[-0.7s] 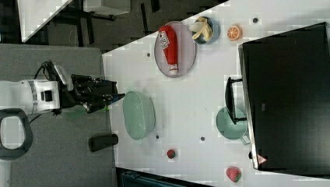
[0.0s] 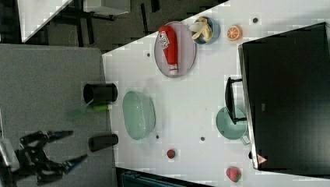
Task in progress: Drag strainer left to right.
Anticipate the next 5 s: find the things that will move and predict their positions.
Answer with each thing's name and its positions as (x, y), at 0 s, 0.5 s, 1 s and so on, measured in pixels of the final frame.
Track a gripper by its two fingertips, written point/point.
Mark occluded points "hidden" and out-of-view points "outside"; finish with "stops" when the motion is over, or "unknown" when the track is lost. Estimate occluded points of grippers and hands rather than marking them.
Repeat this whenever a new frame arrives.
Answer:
green oval strainer: (139, 115) (139, 115) (139, 115) (139, 115) (140, 116) (141, 116) (142, 115) (153, 113) (167, 111) (181, 109) (189, 108)
robot gripper: (73, 133)/(87, 155) (91, 128)/(101, 149) (108, 123)/(115, 142) (126, 118)/(129, 136) (136, 115)/(138, 133) (144, 111)/(146, 131) (145, 106)/(149, 127) (158, 103)/(161, 125) (173, 100)/(176, 124) (188, 96)/(192, 123) (198, 96)/(201, 122)

